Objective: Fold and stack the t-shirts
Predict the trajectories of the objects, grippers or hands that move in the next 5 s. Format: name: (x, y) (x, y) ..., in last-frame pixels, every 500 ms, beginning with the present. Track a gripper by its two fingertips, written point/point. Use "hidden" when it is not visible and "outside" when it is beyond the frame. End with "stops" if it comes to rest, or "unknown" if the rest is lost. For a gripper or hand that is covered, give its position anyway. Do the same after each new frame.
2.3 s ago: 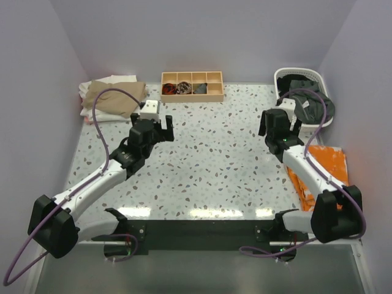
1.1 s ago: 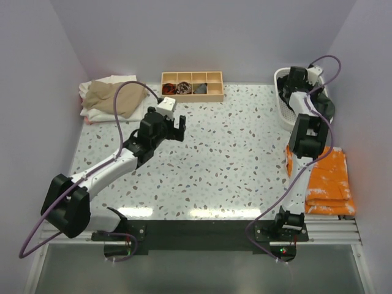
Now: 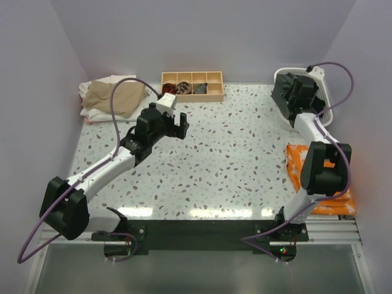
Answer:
dark gray t-shirt: (293, 95) (249, 100) (229, 136) (218, 160) (218, 160) (218, 160) (219, 159) (225, 165) (233, 171) (235, 174) (224, 176)
robot's left gripper: (169, 117)/(188, 124) (165, 121)/(185, 127) (158, 127)/(178, 132) (166, 134)/(185, 140) (180, 145)/(196, 151) (185, 142)/(200, 149) (185, 142)/(200, 149) (186, 139)/(201, 146) (208, 132)/(221, 140) (222, 149)/(234, 159) (218, 154)/(218, 154)
robot's right gripper: (293, 90)/(295, 91) (254, 95)/(255, 95) (222, 141)/(231, 138) (234, 151)/(251, 149) (237, 171)/(252, 173) (242, 168)/(251, 170) (245, 168)/(246, 169) (242, 153)/(242, 153) (266, 185)/(266, 185) (265, 187)/(266, 187) (266, 183)/(266, 183)

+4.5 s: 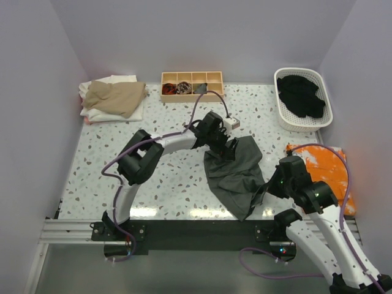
dark gray t-shirt: (235, 175) (223, 176) (213, 177) (213, 181) (213, 181) (213, 181) (213, 181) (213, 181) (227, 165) (235, 160) (240, 159)
robot's left gripper: (223, 149)/(235, 159) (214, 154)/(214, 154) (160, 160)/(180, 163) (179, 145)/(198, 150) (194, 155)/(211, 161) (198, 155)/(215, 162) (198, 154)/(215, 162) (201, 146)/(217, 154) (201, 130)/(218, 138) (209, 142)/(224, 151) (211, 154)/(224, 161)
robot's right gripper: (265, 187)/(266, 187) (266, 182)/(266, 182) (262, 170)/(270, 173) (247, 167)/(257, 170) (243, 180)/(252, 183) (244, 187)/(254, 191) (247, 183)/(248, 183) (251, 164)/(251, 164) (252, 117)/(252, 117) stops

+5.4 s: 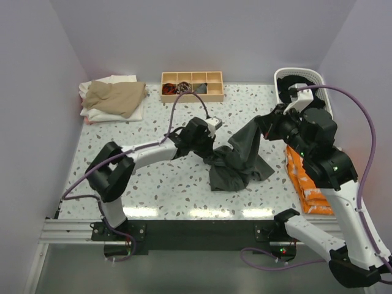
dark gray t-shirt: (239, 159) (220, 141) (206, 161) (204, 185) (209, 177) (208, 167) (206, 162) (206, 166) stops
robot's left gripper: (212, 152)/(212, 152) (111, 87)/(111, 87) (94, 123)/(94, 123) (157, 132)/(157, 132) (153, 132)/(153, 132) (154, 112)/(154, 112) (155, 121)/(155, 121) (148, 132)/(149, 132) (137, 131)/(156, 135) (145, 127)/(165, 131) (154, 138)/(173, 142)
robot's right gripper: (257, 117)/(257, 117) (299, 118)/(299, 118) (316, 130)/(316, 130) (274, 129)/(274, 129) (269, 128)/(269, 128) (268, 117)/(268, 117) (260, 121)/(261, 121) (265, 134)/(265, 134) (263, 141)/(272, 143) (254, 141)/(263, 143) (247, 156)/(257, 158)

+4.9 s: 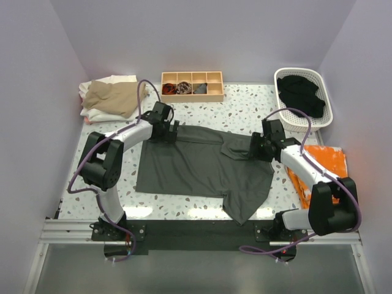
robot's left gripper: (153, 138)/(172, 142) (156, 141)/(174, 144) (156, 140)/(175, 143) (155, 139)/(174, 143) (151, 139)/(170, 143) (145, 135)/(165, 137) (147, 135)/(165, 137) (145, 141)/(159, 143) (145, 139)/(153, 140) (147, 138)/(147, 138) (139, 137)/(139, 137)
robot's right gripper: (248, 156)/(258, 158) (244, 156)/(254, 158) (247, 157)/(247, 157) (250, 145)/(250, 145) (253, 162)/(257, 163) (252, 153)/(261, 155) (241, 148)/(247, 150) (238, 150)/(244, 151) (237, 155)/(243, 156) (237, 157)/(243, 159) (239, 158)/(244, 159)

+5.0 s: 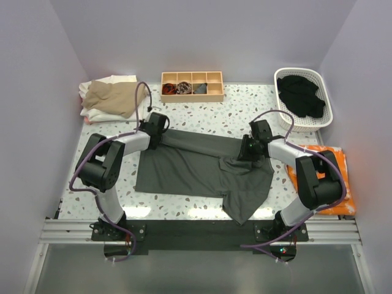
dark gray t-shirt: (207, 168) (211, 168) (212, 168) (212, 168) (209, 158) stops
robot's left gripper: (139, 137)/(139, 137) (131, 143)/(140, 145) (139, 124)/(160, 127) (159, 133)/(178, 137) (153, 132)/(171, 133) (163, 129)/(181, 132) (176, 137)/(193, 142) (164, 139)/(182, 143) (152, 140)/(170, 142) stops
robot's right gripper: (239, 158)/(244, 159) (242, 156)/(247, 157) (248, 152)/(255, 154) (253, 157)/(260, 158) (245, 141)/(254, 143) (250, 128)/(263, 131) (248, 158)/(260, 161) (244, 155)/(256, 158) (245, 152)/(248, 153) (242, 145)/(252, 148) (243, 148)/(252, 150)

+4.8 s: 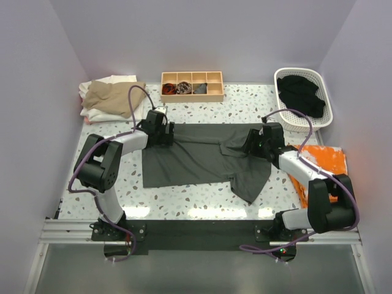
robot's left gripper: (151, 139)/(170, 141) (151, 139)/(170, 141) (151, 139)/(169, 141) (151, 139)/(170, 141) (151, 139)/(170, 141) (145, 138)/(164, 140) (134, 136)/(153, 136) (120, 143)/(140, 142) (135, 136)/(154, 136) (146, 130)/(150, 131) (135, 131)/(135, 131)
robot's right gripper: (242, 148)/(253, 151) (243, 149)/(249, 151) (243, 146)/(243, 146) (241, 154)/(244, 155) (246, 151)/(249, 152) (246, 136)/(247, 137) (254, 132)/(255, 132) (255, 134)/(258, 135) (253, 133)/(256, 134) stops

